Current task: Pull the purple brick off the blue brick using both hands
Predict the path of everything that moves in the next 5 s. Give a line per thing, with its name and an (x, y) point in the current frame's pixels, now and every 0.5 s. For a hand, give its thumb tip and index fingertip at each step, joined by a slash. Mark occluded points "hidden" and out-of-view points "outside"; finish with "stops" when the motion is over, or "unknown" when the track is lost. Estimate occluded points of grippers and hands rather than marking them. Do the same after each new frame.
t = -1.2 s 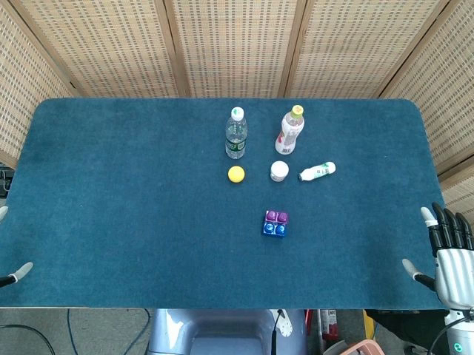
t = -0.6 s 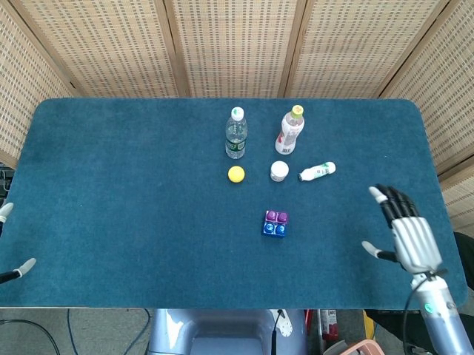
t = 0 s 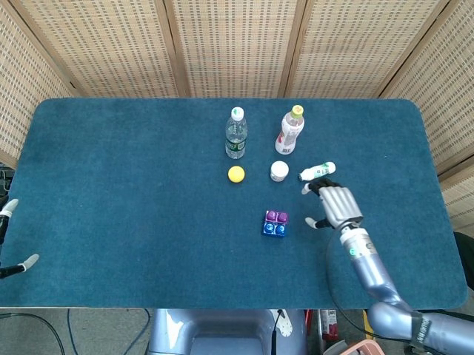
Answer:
purple brick: (276, 217) (276, 217) (276, 217) (276, 217) (275, 217) (263, 203) (245, 182) (224, 184) (218, 184) (207, 189) (206, 188)
blue brick: (275, 225) (275, 225) (275, 225) (275, 225) (273, 225) (258, 212) (235, 192) (213, 194) (205, 194) (195, 198) (194, 198)
left robot hand: (38, 256)/(17, 200) (39, 256)/(19, 200) (39, 256)/(19, 200) (39, 256)/(19, 200) (39, 255)/(19, 200) (59, 245)/(42, 188) (92, 229)/(81, 169) (130, 216)/(127, 155) (150, 214)/(153, 155) (177, 212)/(182, 166) (182, 217)/(188, 179)
right robot hand: (306, 219)/(303, 193) (284, 220)/(281, 200) (277, 221)/(274, 206) (274, 222)/(272, 209) (273, 222)/(270, 210) (262, 209)/(261, 196) (245, 189)/(247, 174) (227, 189)/(227, 176) (219, 189)/(219, 176) (208, 193)/(208, 180) (207, 193)/(207, 180)

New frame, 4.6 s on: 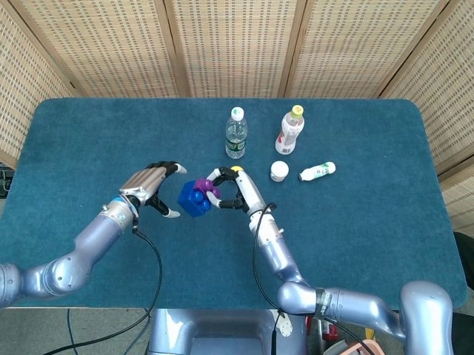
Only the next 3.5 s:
purple brick: (207, 188) (206, 189) (204, 190) (204, 190) (211, 184) (233, 182) (263, 200) (273, 235)
blue brick: (194, 198) (194, 198) (193, 200) (193, 200) (184, 197) (144, 191) (115, 190) (115, 151)
left robot hand: (179, 214)/(186, 172) (182, 217)/(188, 180) (190, 217)/(194, 181) (194, 216)/(196, 180) (184, 213)/(185, 180) (144, 206)/(145, 175) (113, 207)/(116, 175) (114, 209)/(114, 157)
right robot hand: (207, 192)/(207, 179) (207, 193)/(207, 180) (206, 195)/(205, 181) (205, 194)/(205, 181) (213, 186)/(213, 173) (233, 185)/(234, 172) (262, 205)/(258, 194) (278, 212)/(265, 170)

